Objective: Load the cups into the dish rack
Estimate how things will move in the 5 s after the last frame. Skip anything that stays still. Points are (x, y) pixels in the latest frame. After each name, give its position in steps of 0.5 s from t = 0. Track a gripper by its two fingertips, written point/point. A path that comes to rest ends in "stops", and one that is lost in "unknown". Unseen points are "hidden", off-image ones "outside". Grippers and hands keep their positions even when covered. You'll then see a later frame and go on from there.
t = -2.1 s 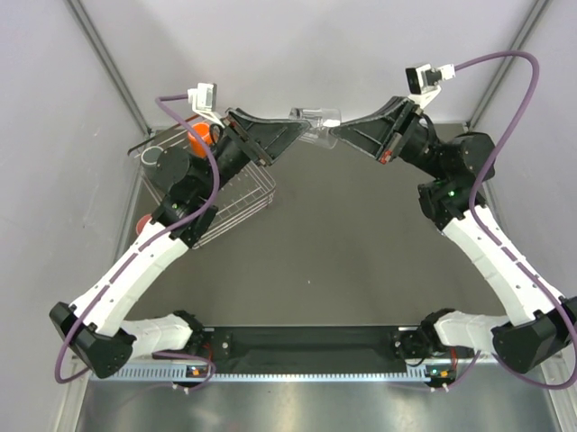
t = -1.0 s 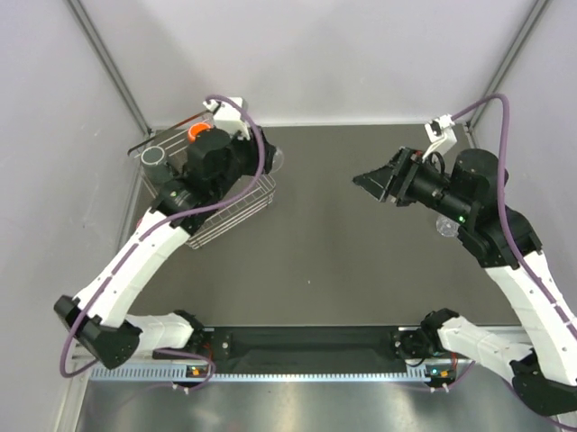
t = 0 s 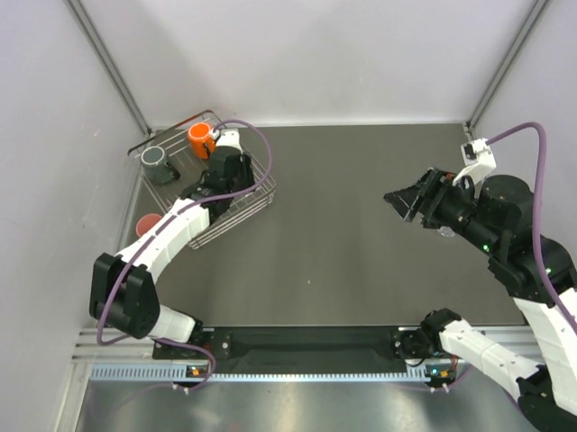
robot's left gripper: (233, 179)/(250, 178) (235, 184)/(251, 185) (241, 189)/(256, 191) (243, 190)/(257, 191) (242, 189)/(257, 190) (239, 189)/(254, 189) (234, 192)/(254, 192) (227, 180)/(249, 178) (210, 172)/(233, 166) (203, 191)/(227, 186) (203, 198)/(227, 194)
robot's right gripper: (386, 194)/(407, 197) (389, 198)/(410, 200) (388, 199)/(410, 202) (388, 200)/(410, 202) (387, 200)/(409, 202) (387, 200)/(409, 202) (386, 200)/(408, 203) (384, 200)/(406, 203) (382, 189)/(406, 197) (433, 175)/(450, 191) (450, 188)/(465, 201)

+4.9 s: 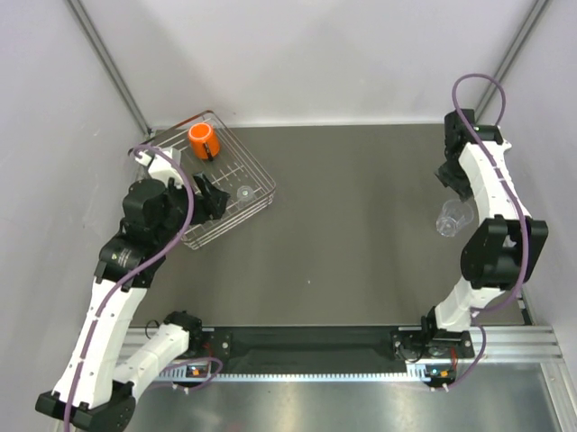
large clear glass: (453, 218) (453, 218) (448, 214) (438, 206) (392, 168) (360, 160) (349, 150) (343, 144) (338, 144) (337, 143) (321, 147)
robot's left gripper: (204, 198)/(227, 194) (200, 197)/(225, 193) (199, 201)/(223, 196) (204, 194)/(226, 187) (246, 153)/(260, 144) (293, 144)/(302, 145) (316, 148)/(326, 151) (317, 138)/(331, 144) (316, 132)/(330, 137) (317, 131)/(327, 135) (302, 138)/(318, 141)
robot's right gripper: (450, 187)/(465, 200) (450, 195)/(461, 204) (445, 209)/(449, 212) (432, 194)/(432, 194) (399, 156)/(399, 156) (373, 152)/(373, 152) (364, 143)/(364, 143) (360, 138)/(360, 138) (355, 137)/(355, 137) (354, 136)/(354, 136) (346, 150)/(344, 162)

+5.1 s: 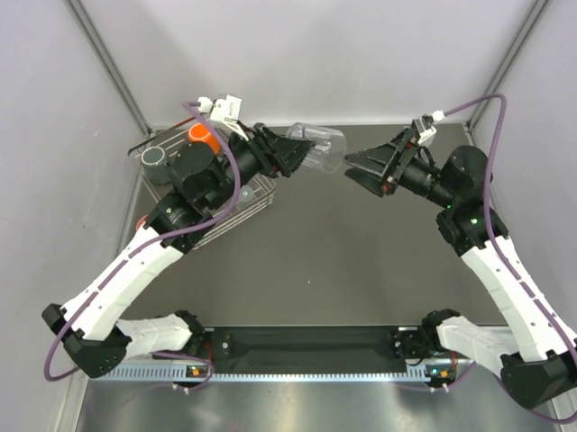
large clear glass: (316, 148) (254, 147) (228, 149) (220, 150) (222, 149) (219, 150) (217, 152) stops
robot's left gripper: (293, 137)/(312, 139) (225, 135)/(250, 131) (209, 151)/(231, 147) (200, 142)/(222, 137) (205, 142)/(226, 137) (203, 144)/(223, 138) (204, 150)/(224, 144) (203, 153)/(223, 146) (202, 154)/(221, 147) (203, 153)/(222, 146) (201, 158)/(226, 148)
robot's right gripper: (345, 157)/(347, 170) (373, 159)/(384, 169) (385, 177)/(403, 181) (394, 179)/(417, 182) stops

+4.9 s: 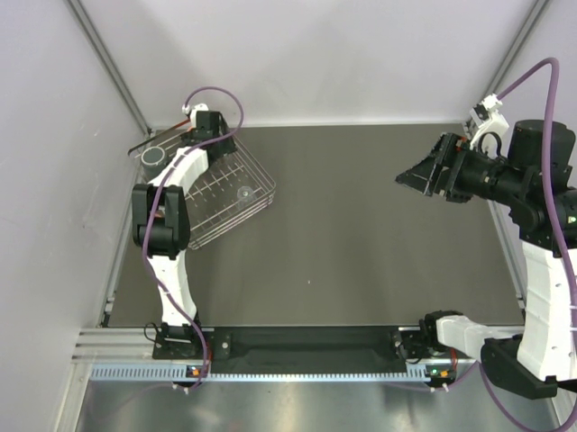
pink cup: (154, 231) (154, 231) (154, 231) (154, 231) (154, 231) (154, 231) (155, 231) (153, 232) (159, 213) (242, 160) (321, 236)
robot's left gripper: (202, 158)/(226, 148) (181, 137)/(208, 124) (140, 189)/(165, 174) (127, 223)/(142, 207) (136, 261)/(147, 248) (135, 260)/(145, 245) (131, 247)/(145, 227) (138, 251)/(141, 245) (121, 215)/(121, 215) (236, 158)/(236, 158) (306, 225)/(306, 225)
robot's right gripper: (399, 178)/(421, 182) (391, 181)/(411, 186) (378, 184)/(394, 191) (372, 183)/(387, 190) (355, 187)/(370, 192) (354, 187)/(370, 192) (355, 185)/(370, 189) (354, 182)/(369, 187) (354, 181)/(369, 186) (357, 189)/(376, 195) (370, 221)/(394, 226)

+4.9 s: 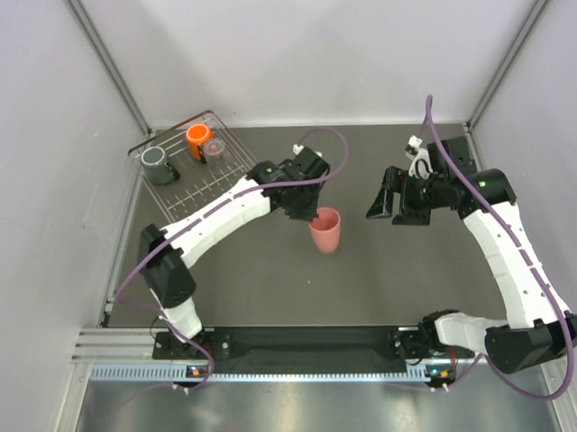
pink cup: (325, 229) (310, 255) (310, 251) (309, 248) (308, 247) (307, 247) (305, 246) (299, 227) (332, 170) (354, 161) (344, 136)
robot's left gripper: (309, 218)/(309, 218) (297, 246)/(297, 246) (297, 240)/(297, 240) (284, 237)/(301, 243) (258, 214)/(287, 219) (221, 211)/(250, 210) (212, 216)/(240, 213) (225, 188)/(254, 185) (275, 147)/(302, 146) (291, 138)/(301, 126) (299, 130)/(298, 112)
robot's right gripper: (368, 216)/(392, 221) (370, 238)/(394, 243) (364, 239)/(387, 244) (357, 240)/(380, 245) (336, 235)/(357, 238) (319, 241)/(334, 242) (316, 248)/(321, 248) (316, 231)/(316, 231) (353, 169)/(353, 169) (373, 165)/(373, 165) (363, 139)/(363, 139)

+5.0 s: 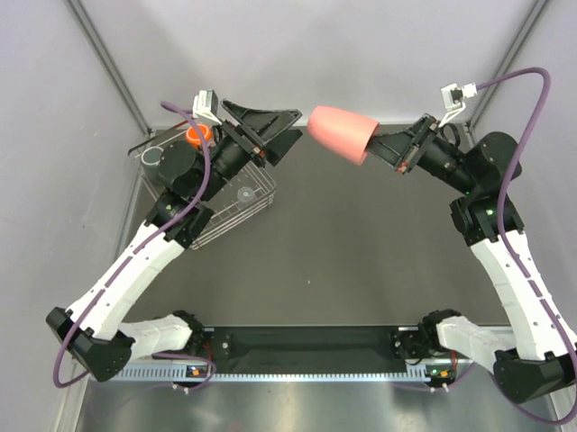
pink cup: (343, 134) (334, 133) (327, 134) (316, 138) (255, 132) (208, 154) hidden (193, 168) hidden hidden hidden
robot's left gripper: (300, 129)/(298, 111) (308, 130)/(305, 110) (313, 131)/(309, 113) (311, 134)/(312, 120) (235, 121)/(255, 114) (180, 163)/(203, 157) (167, 160)/(188, 152) (174, 162)/(194, 155) (175, 160)/(194, 152) (177, 164)/(196, 156) (176, 166)/(194, 157)
robot's right gripper: (361, 139)/(361, 139) (347, 140)/(347, 140) (344, 138)/(344, 138) (338, 147)/(348, 143) (355, 185)/(374, 185) (367, 205)/(389, 206) (372, 208)/(396, 208) (380, 209)/(405, 210) stops

